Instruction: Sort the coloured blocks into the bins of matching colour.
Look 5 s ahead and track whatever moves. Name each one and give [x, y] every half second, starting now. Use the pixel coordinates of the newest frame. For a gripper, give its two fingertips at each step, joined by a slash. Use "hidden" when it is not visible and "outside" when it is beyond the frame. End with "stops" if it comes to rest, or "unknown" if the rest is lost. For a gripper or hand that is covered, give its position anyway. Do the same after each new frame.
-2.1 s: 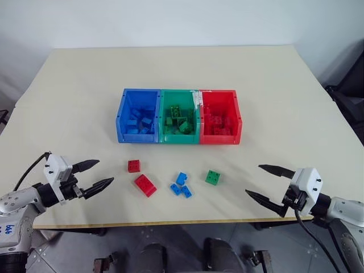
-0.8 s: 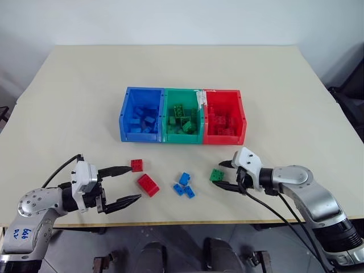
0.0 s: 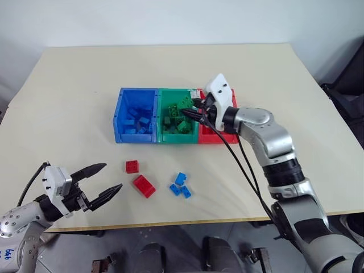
green square block: [185, 104] [173, 124] [173, 124] [174, 124] [174, 124] [172, 124] [169, 124] hidden [169, 124] [167, 124] [171, 123]
small blue block: [185, 192] [188, 192] [186, 192] [187, 192] [188, 189] [190, 182] [168, 139] [139, 109] [130, 113] [128, 114] [132, 113]
left gripper: [106, 164]/[123, 184] [122, 157]/[136, 181] [144, 163]/[150, 193] [141, 174]/[144, 206] [136, 176]/[141, 208] [132, 168]/[140, 198] [115, 165]/[128, 189] [105, 164]/[122, 184] [121, 160]/[134, 184] [140, 162]/[148, 188] [127, 171]/[136, 197]
right gripper: [191, 100]/[180, 110] [202, 112]/[191, 136] [230, 161]/[223, 187] [201, 174]/[195, 201] [191, 179]/[185, 200] [192, 177]/[188, 187] [170, 135]/[167, 143] [157, 101]/[149, 115] [180, 111]/[169, 135] [205, 146]/[200, 173] [177, 168]/[180, 194]

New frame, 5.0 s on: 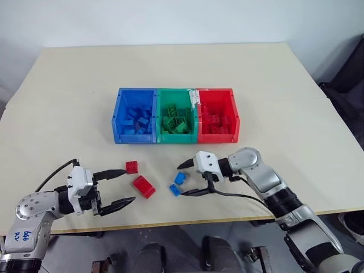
green square block: [171, 123] [171, 123] hidden hidden [166, 123] [171, 123] [176, 123] [179, 123] stops
small blue block: [132, 113] [131, 113] [126, 114] [123, 115] [127, 114] [133, 113] [138, 112] hidden hidden hidden hidden
tall blue block: [180, 178] [175, 170] [146, 124] [129, 126] [133, 125] [138, 124] [143, 123] [146, 123] stops
small blue block: [175, 190] [172, 189] [169, 189] [168, 190] [170, 189] [173, 189] [177, 188] [172, 165] [163, 128] [155, 104] [155, 108]
small red square block: [131, 167] [131, 167] [127, 168] [125, 170] [128, 169] [133, 167] [137, 165] [139, 164] stops
left gripper: [127, 171]/[136, 197] [128, 168]/[139, 194] [120, 160]/[134, 183] [106, 157]/[121, 179] [120, 158]/[131, 181] [146, 167]/[149, 193] [172, 176]/[168, 204] [175, 156]/[172, 177] [164, 123]/[165, 134] [152, 93]/[160, 98] [139, 120]/[145, 135]
right gripper: [177, 168]/[180, 194] [172, 165]/[173, 178] [149, 114]/[144, 130] [149, 109]/[138, 125] [190, 122]/[182, 150] [215, 141]/[207, 171] [239, 159]/[232, 192] [248, 160]/[238, 191] [250, 149]/[235, 178] [251, 135]/[233, 163] [244, 146]/[232, 176]

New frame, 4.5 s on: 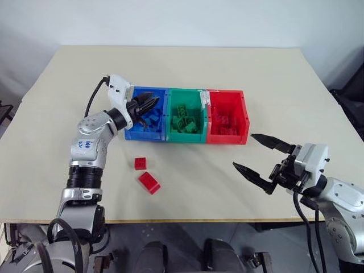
green square block: [180, 123] [181, 123] [181, 123] [180, 123] [180, 123] [182, 123] [183, 123] [177, 123] [170, 123] [174, 123] [179, 123]
small blue block: hidden hidden [143, 111] [142, 111] [142, 111] [144, 111] [144, 111] hidden [132, 113] [136, 112] [141, 111]
tall blue block: [148, 122] [148, 122] [148, 122] [147, 122] [147, 122] [150, 122] hidden hidden [137, 124] [141, 123] [146, 122]
small blue block: [155, 104] [155, 108] [156, 112] [155, 113] [155, 113] [157, 113] hidden hidden [145, 114] [149, 114] [154, 113]
large red block: [150, 183] [150, 183] [150, 183] [149, 183] [155, 181] [196, 146] [236, 109] [221, 120] [214, 120] [218, 120] [223, 121]
small red square block: [140, 163] [140, 163] [140, 164] [140, 164] [140, 164] [142, 163] hidden hidden [133, 167] [137, 166] [142, 165]
left gripper: [152, 93]/[160, 98] [139, 120]/[145, 135] [125, 148]/[130, 171] [145, 165]/[141, 193] [163, 170]/[156, 189] [196, 140]/[197, 154] [233, 92]/[242, 110] [179, 107]/[191, 131] [113, 140]/[126, 160] [126, 149]/[135, 165] [140, 159]/[144, 170]
right gripper: [251, 135]/[233, 163] [244, 146]/[232, 176] [238, 158]/[231, 189] [239, 168]/[234, 200] [244, 170]/[237, 202] [257, 162]/[243, 189] [274, 148]/[250, 166] [256, 149]/[238, 172] [232, 156]/[223, 184] [232, 159]/[223, 187] [232, 162]/[223, 190]

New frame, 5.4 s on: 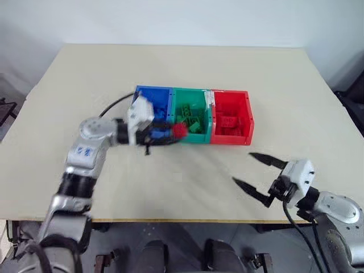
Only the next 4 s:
green square block: [183, 122] [180, 124] hidden hidden [176, 123] [175, 123] [174, 123] [171, 123] [167, 123]
small blue block: hidden [142, 111] hidden hidden [138, 112] [136, 112] [136, 112] [132, 113] [127, 114]
tall blue block: hidden hidden hidden hidden [143, 123] [142, 123] [141, 123] [138, 124] [133, 125]
small blue block: [159, 113] hidden hidden hidden [151, 114] [150, 114] [149, 114] [145, 114] [140, 115]
large red block: [228, 122] [225, 121] [221, 121] [222, 121] [220, 121] [219, 121] [218, 121] [215, 120] [211, 119]
small red square block: [179, 130] [230, 105] [235, 154] [240, 151] [240, 149] [241, 149] [235, 129] [220, 102] [215, 110]
left gripper: [178, 125]/[181, 138] [227, 97]/[236, 111] [206, 96]/[213, 122] [164, 125]/[172, 151] [149, 147]/[155, 176] [157, 145]/[162, 176] [153, 144]/[160, 172] [140, 138]/[151, 166] [135, 136]/[146, 164]
right gripper: [249, 153]/[232, 177] [280, 155]/[251, 171] [269, 148]/[242, 168] [261, 148]/[239, 164] [252, 149]/[231, 158] [245, 146]/[229, 151] [239, 127]/[229, 132] [229, 93]/[212, 102] [230, 92]/[206, 105]

